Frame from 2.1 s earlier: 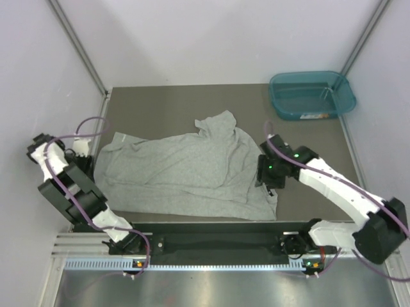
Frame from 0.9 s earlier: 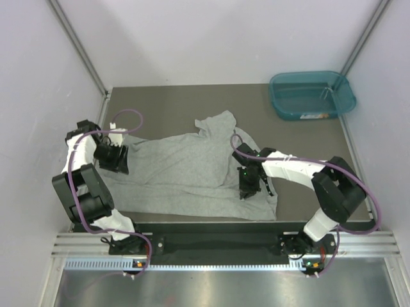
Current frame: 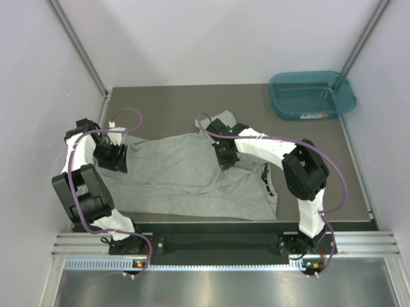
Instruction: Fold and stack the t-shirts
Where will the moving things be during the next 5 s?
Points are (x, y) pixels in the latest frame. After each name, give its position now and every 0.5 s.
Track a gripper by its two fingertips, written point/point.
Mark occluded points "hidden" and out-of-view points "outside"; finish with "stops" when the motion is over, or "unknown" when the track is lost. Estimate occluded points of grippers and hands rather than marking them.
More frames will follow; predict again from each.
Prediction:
grey t-shirt: (188, 173) (188, 173) (188, 173) (188, 173) (188, 173) (188, 173) (188, 173) (188, 174) (187, 176) (185, 183) (187, 185)
robot's left gripper: (117, 170)/(127, 172) (117, 170)/(126, 172) (99, 150)/(112, 148) (104, 144)/(115, 141) (113, 138)/(123, 136) (114, 136)/(124, 135) (124, 136)/(124, 136) (110, 131)/(110, 131) (98, 138)/(98, 138) (91, 149)/(91, 149) (96, 166)/(96, 166)
robot's right gripper: (225, 168)/(225, 168) (216, 164)/(223, 162) (220, 128)/(234, 128) (227, 114)/(237, 116) (226, 116)/(226, 116) (225, 117)/(225, 117) (225, 115)/(225, 115) (228, 109)/(228, 109) (246, 121)/(246, 121) (262, 151)/(262, 151) (261, 181)/(261, 181)

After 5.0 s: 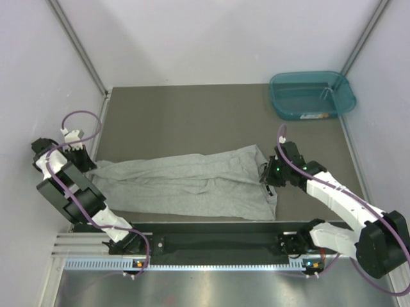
robot's left gripper: (96, 166)/(96, 166) (85, 152)/(85, 152) (91, 169)/(91, 169) (91, 167)/(91, 167) (87, 133)/(87, 133) (91, 156)/(91, 156) (91, 164)/(91, 164) (85, 172)/(99, 170) (92, 162)/(106, 163) (95, 163)/(109, 166) (101, 164)/(109, 166)
robot's right gripper: (261, 181)/(261, 181) (267, 152)/(267, 152) (268, 196)/(268, 196) (264, 177)/(264, 177) (266, 128)/(266, 128) (267, 173)/(267, 173) (265, 195)/(265, 195) (264, 194)/(269, 198) (258, 159)/(273, 164) (251, 155)/(265, 158) (252, 150)/(262, 152)

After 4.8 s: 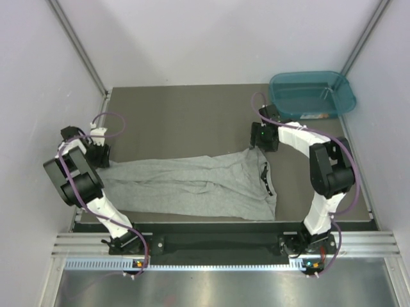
grey t-shirt: (187, 185) (187, 185) (189, 167) (191, 158) (191, 158) (190, 158) (189, 159) (196, 158) (204, 156) stops
robot's left gripper: (98, 164)/(109, 166) (108, 166)/(108, 166) (117, 175)/(117, 175) (126, 189)/(126, 189) (123, 188)/(123, 188) (125, 187)/(125, 187) (130, 189)/(130, 189) (154, 196)/(154, 196) (186, 195)/(186, 195) (173, 190)/(173, 190) (159, 198)/(163, 200)
robot's right gripper: (252, 149)/(265, 151) (253, 150)/(253, 150) (235, 113)/(235, 113) (227, 95)/(236, 101) (256, 99)/(261, 102) (269, 150)/(278, 155) (263, 136)/(263, 136) (250, 109)/(250, 109) (248, 96)/(248, 96) (250, 96)/(251, 98) (245, 102)/(254, 110)

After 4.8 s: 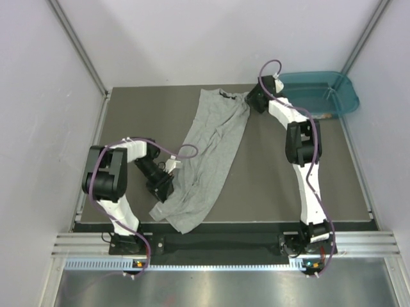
grey t-shirt: (207, 157) (206, 157) (206, 157) (206, 157) (206, 157) (206, 157) (207, 158) (208, 161) (207, 162) (207, 164) (208, 166)
robot's left gripper: (163, 202)/(166, 203) (148, 186)/(153, 188) (149, 188)/(155, 195) (153, 198)/(157, 206) (153, 196)/(157, 204) (153, 197)/(157, 204) (159, 201)/(162, 209) (157, 201)/(160, 213) (162, 211)/(162, 211) (160, 215)/(160, 215) (161, 204)/(160, 213)
robot's right gripper: (245, 100)/(253, 107) (227, 123)/(239, 129) (209, 202)/(221, 203) (179, 232)/(189, 236) (190, 223)/(200, 227) (191, 225)/(191, 225) (199, 230)/(199, 230) (203, 234)/(203, 234) (200, 235)/(202, 236) (203, 239)/(203, 239) (206, 240)/(214, 242)

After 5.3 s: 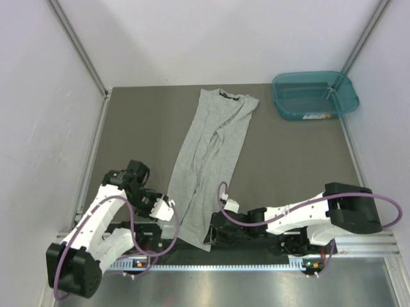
grey t-shirt: (208, 166) (208, 166) (208, 166) (211, 156) (214, 145) (215, 140) stops
robot's left gripper: (160, 207)/(156, 217) (161, 215)/(156, 223) (160, 220)/(158, 222) (166, 194)/(166, 194) (184, 151)/(184, 151) (187, 140)/(187, 140) (186, 127)/(190, 131) (174, 139)/(178, 142) (172, 166)/(180, 172) (170, 165)/(176, 171) (170, 168)/(176, 173)
robot's right gripper: (204, 241)/(212, 242) (202, 242)/(209, 244) (207, 244)/(207, 244) (209, 226)/(209, 226) (225, 168)/(225, 168) (232, 157)/(232, 157) (235, 145)/(244, 149) (212, 149)/(216, 150) (218, 137)/(223, 138) (231, 152)/(242, 155) (222, 184)/(231, 187)

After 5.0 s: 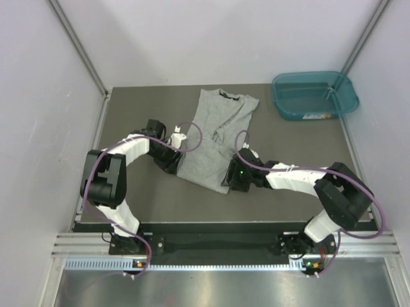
grey t-shirt: (215, 140) (215, 140) (209, 151) stops
robot's left gripper: (170, 168)/(176, 174) (176, 170)/(176, 170) (166, 190)/(166, 190) (166, 177)/(171, 183) (175, 164)/(181, 170) (180, 161)/(183, 164) (180, 153)/(180, 153) (181, 144)/(181, 144) (179, 142)/(183, 146) (167, 167)/(172, 175) (168, 185)/(171, 201)
robot's right gripper: (223, 184)/(232, 187) (222, 187)/(223, 187) (229, 199)/(229, 199) (234, 190)/(239, 192) (230, 167)/(235, 168) (230, 163)/(236, 164) (235, 163)/(235, 163) (239, 159)/(239, 159) (238, 158)/(239, 159) (232, 164)/(245, 166) (224, 202)/(237, 204)

